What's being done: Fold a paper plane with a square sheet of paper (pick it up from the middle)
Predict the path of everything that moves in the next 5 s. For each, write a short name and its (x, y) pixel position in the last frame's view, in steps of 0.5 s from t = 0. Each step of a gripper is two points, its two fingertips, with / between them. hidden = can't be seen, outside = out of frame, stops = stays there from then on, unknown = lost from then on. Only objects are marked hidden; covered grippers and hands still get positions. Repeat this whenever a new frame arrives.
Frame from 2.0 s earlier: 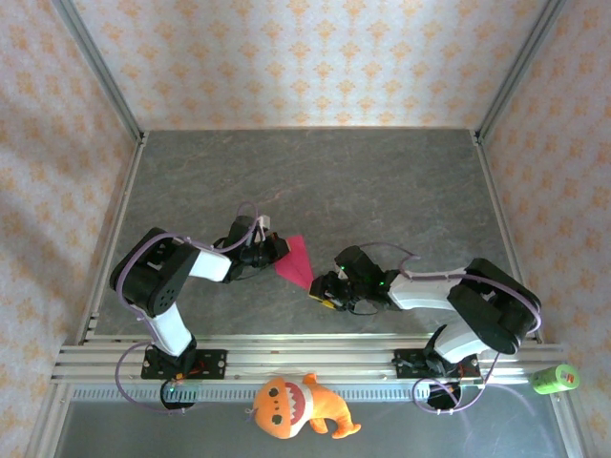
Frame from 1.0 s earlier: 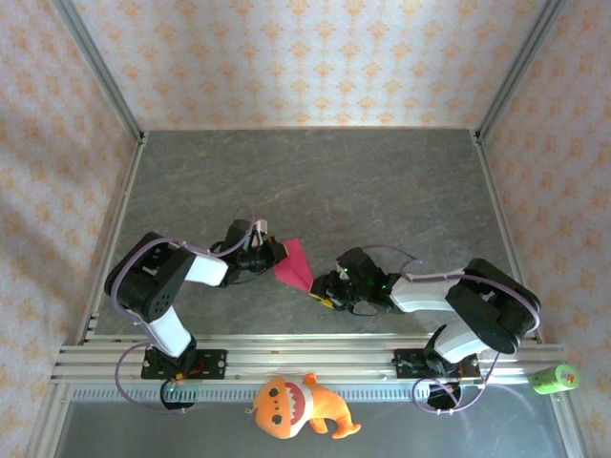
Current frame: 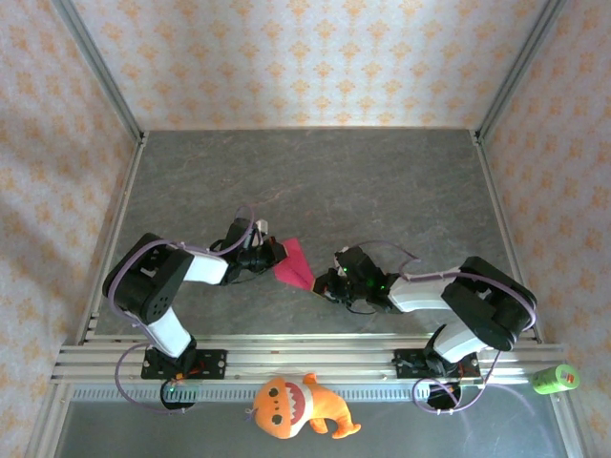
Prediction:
pink folded paper: (293, 264) (309, 243) (351, 217) (363, 205) (345, 226) (331, 243) (325, 248) stops
robot's left gripper: (287, 254)/(287, 254) (275, 234)/(281, 230) (254, 242)/(264, 236) (244, 246)/(255, 239) (227, 249)/(241, 238) (222, 260)/(241, 245) (224, 241)/(240, 220) (227, 213)/(243, 185) (222, 217)/(241, 190) (226, 241)/(248, 221) (230, 243)/(248, 226)
robot's right gripper: (313, 289)/(313, 289) (322, 270)/(322, 270) (351, 247)/(351, 247) (365, 243)/(365, 243) (353, 253)/(353, 253) (322, 279)/(328, 276) (301, 268)/(319, 264) (310, 241)/(329, 242) (306, 241)/(325, 243) (308, 245)/(319, 248) (314, 262)/(316, 263)

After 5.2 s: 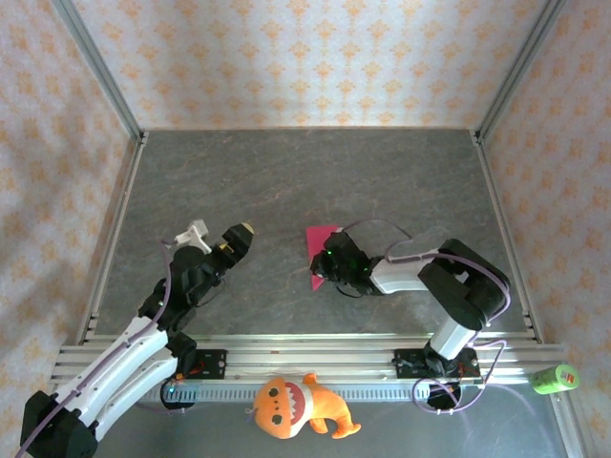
pink folded paper: (323, 252) (325, 260) (327, 266) stops
robot's left gripper: (232, 243)/(248, 227) (238, 253)/(250, 240) (241, 259)/(254, 250) (248, 248)/(261, 240) (264, 234)/(270, 230) (310, 247)/(310, 247) (321, 257)/(322, 257) (318, 264)/(318, 264) stops
robot's right gripper: (314, 265)/(315, 266) (312, 278)/(315, 280) (307, 265)/(313, 270) (339, 253)/(348, 260) (349, 252)/(357, 257) (341, 260)/(345, 263) (343, 255)/(351, 261) (340, 263)/(350, 269) (334, 265)/(343, 271) (331, 259)/(336, 262) (329, 261)/(332, 263)

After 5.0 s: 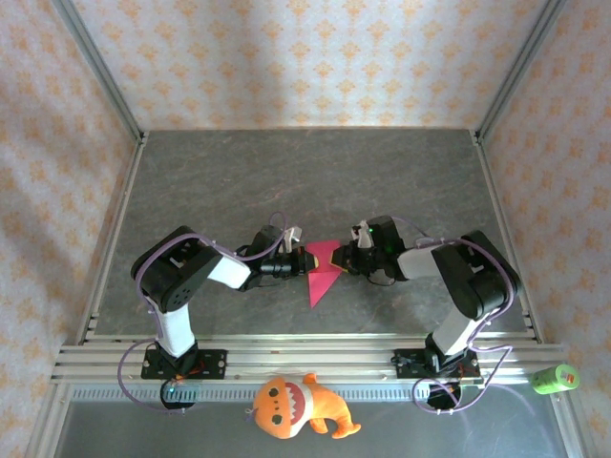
pink folded paper: (324, 267) (324, 267) (331, 249) stops
robot's left gripper: (317, 264)/(318, 264) (314, 262)/(320, 259) (311, 260)/(320, 262) (317, 275)/(331, 283) (322, 272)/(333, 282) (321, 265)/(331, 274) (319, 266)/(326, 274) (319, 268)/(322, 272) (320, 270)/(322, 271) (314, 274)/(315, 274) (316, 273)/(316, 273)
robot's right gripper: (329, 261)/(332, 263) (333, 260)/(333, 260) (340, 245)/(340, 245) (341, 244)/(341, 244) (341, 244)/(341, 244) (340, 244)/(340, 244) (340, 243)/(340, 243) (340, 242)/(340, 242) (340, 241)/(340, 241) (352, 226)/(356, 230) (376, 226)/(383, 232)

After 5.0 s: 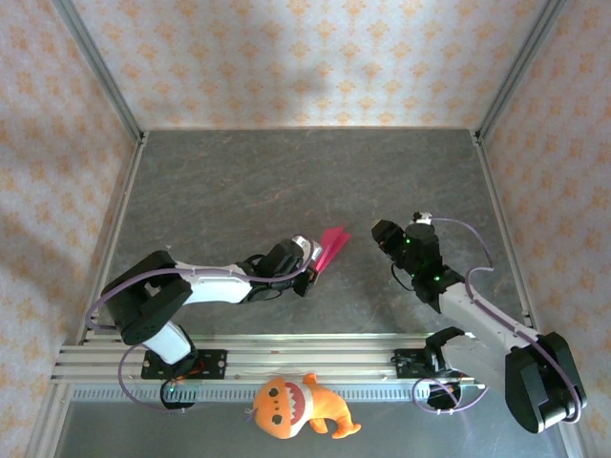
pink folded paper: (330, 249) (330, 252) (328, 249) (328, 248) (327, 249) (327, 248) (333, 245) (342, 244) stops
robot's left gripper: (316, 273)/(316, 273) (317, 277)/(317, 277) (317, 273)/(317, 273) (313, 272)/(313, 273) (309, 268)/(311, 271) (311, 271)/(312, 271) (318, 272)/(319, 272) (328, 270)/(328, 271) (334, 271)/(335, 271) stops
robot's right gripper: (376, 225)/(383, 232) (347, 228)/(356, 239) (332, 242)/(343, 252) (336, 249)/(336, 250) (334, 250)/(334, 250) (333, 247)/(337, 251) (361, 235)/(368, 240) (358, 242)/(363, 246) (350, 248)/(351, 250) (345, 250)/(346, 251) (340, 245)/(340, 245)

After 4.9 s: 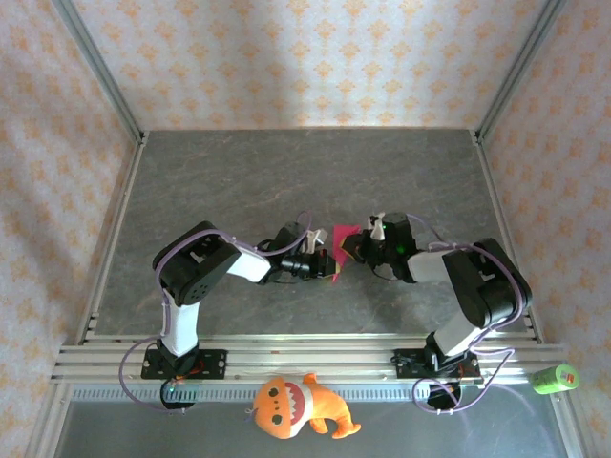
robot's left gripper: (339, 271)/(339, 271) (338, 271)/(338, 271) (338, 271)/(338, 271) (338, 271)/(338, 271) (334, 276)/(335, 276) (334, 267)/(337, 267) (351, 263)/(351, 263) (344, 274)/(344, 274) (342, 286)/(343, 286) (339, 294)/(339, 294) (349, 260)/(350, 260)

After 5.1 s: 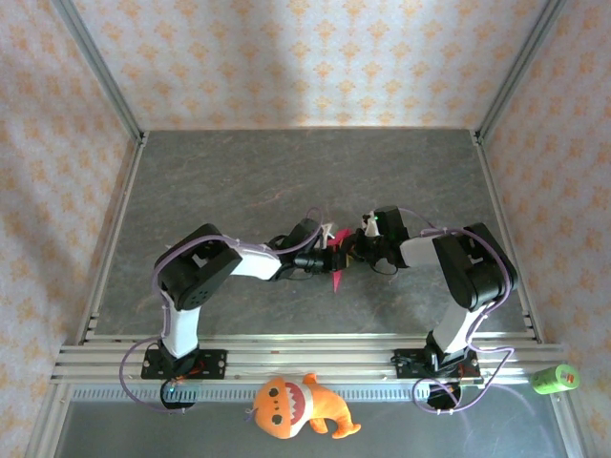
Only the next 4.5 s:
pink folded paper: (337, 252) (337, 254) (337, 254) (336, 254) (337, 254) (337, 254) (325, 267) stops
robot's left gripper: (348, 262)/(348, 262) (345, 272)/(347, 272) (342, 287)/(344, 287) (337, 293)/(337, 293) (343, 263)/(344, 263) (339, 264)/(340, 264) (326, 276)/(326, 277) stops
robot's right gripper: (340, 249)/(340, 250) (340, 249)/(340, 249) (340, 250)/(340, 250) (340, 249)/(340, 249) (340, 249)/(340, 249) (340, 250)/(340, 250) (339, 247)/(339, 247) (331, 264)/(331, 264) (335, 254)/(335, 254) (330, 249)/(330, 249)

